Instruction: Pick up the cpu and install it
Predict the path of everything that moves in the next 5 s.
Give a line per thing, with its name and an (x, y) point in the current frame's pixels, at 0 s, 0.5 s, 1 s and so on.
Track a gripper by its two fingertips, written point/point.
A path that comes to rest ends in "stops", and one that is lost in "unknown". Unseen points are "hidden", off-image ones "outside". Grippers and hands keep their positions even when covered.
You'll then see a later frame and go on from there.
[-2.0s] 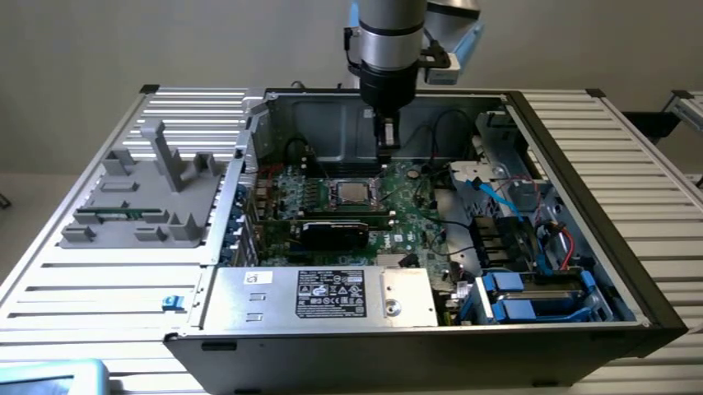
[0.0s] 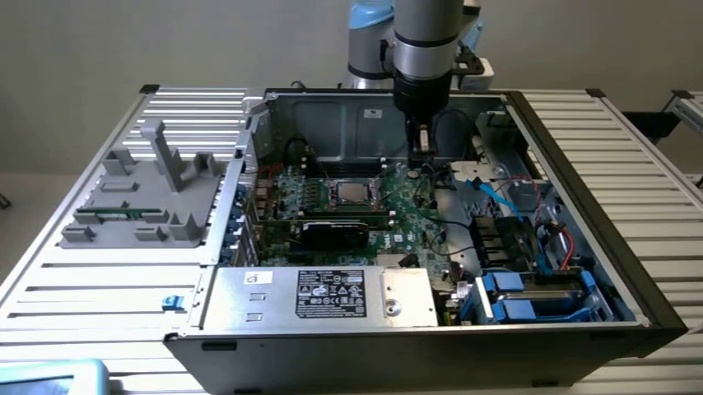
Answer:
metal CPU socket retention frame: (388, 185) (388, 185) (387, 185) (384, 183) (381, 182) (374, 180) (363, 185) (354, 191) stops
gripper: (415, 165)/(414, 165) (414, 169)/(414, 169) (412, 172)/(412, 171) (405, 171)/(405, 171) (400, 169)/(400, 169) (390, 167)/(390, 167) (378, 168)/(378, 168) (367, 169)/(367, 168) (358, 169)/(358, 169) (352, 171)/(352, 171) (345, 173)/(345, 173)

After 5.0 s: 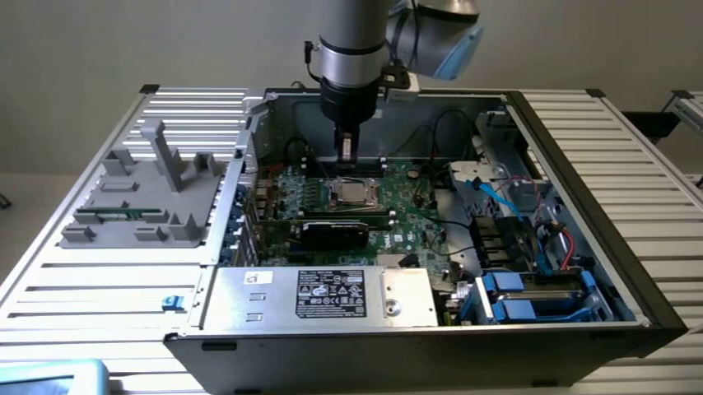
gripper: (345, 173)/(345, 173) (340, 177)/(340, 177) (338, 181)/(338, 181) (337, 185)/(337, 185) (335, 189)/(335, 189) (334, 192)/(334, 192) (334, 193)/(334, 193) (333, 194)/(333, 194) (332, 194)/(332, 194) (328, 192)/(328, 192) (325, 184)/(325, 184)

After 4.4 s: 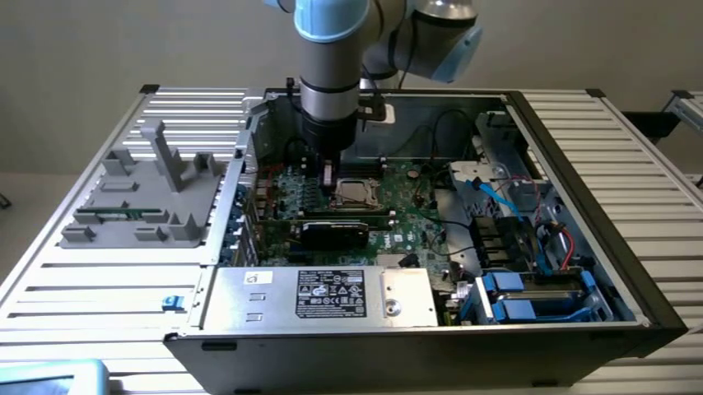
gripper: (329, 193)/(329, 193) (325, 186)/(325, 186) (323, 176)/(323, 176) (322, 166)/(322, 166) (321, 155)/(321, 155) (321, 146)/(321, 146) stops

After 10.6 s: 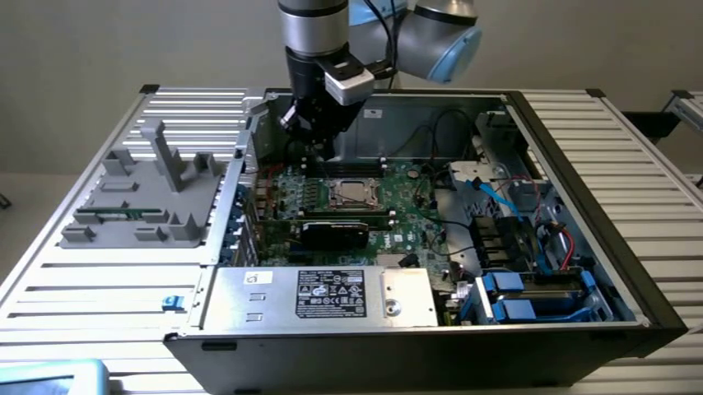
gripper: (328, 157)/(328, 157) (321, 157)/(321, 157) (318, 155)/(318, 155) (318, 152)/(318, 152) (317, 151)/(317, 151) (315, 152)/(316, 152) (313, 153)/(313, 152) stops

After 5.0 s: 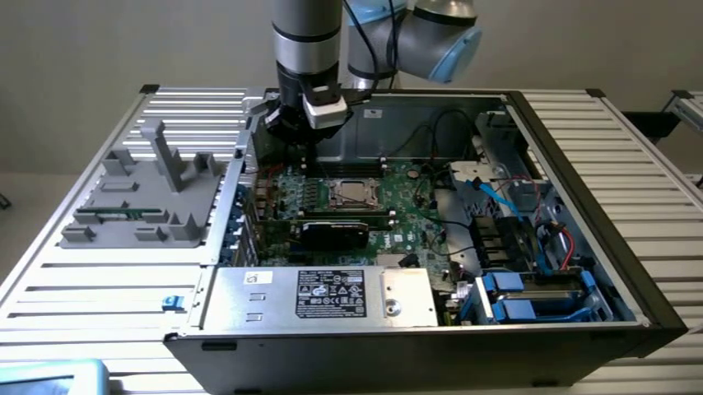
thin metal socket lever: (319, 165) (319, 165) (319, 165) (319, 165) (320, 164) (322, 163) (328, 163) (339, 166) stops

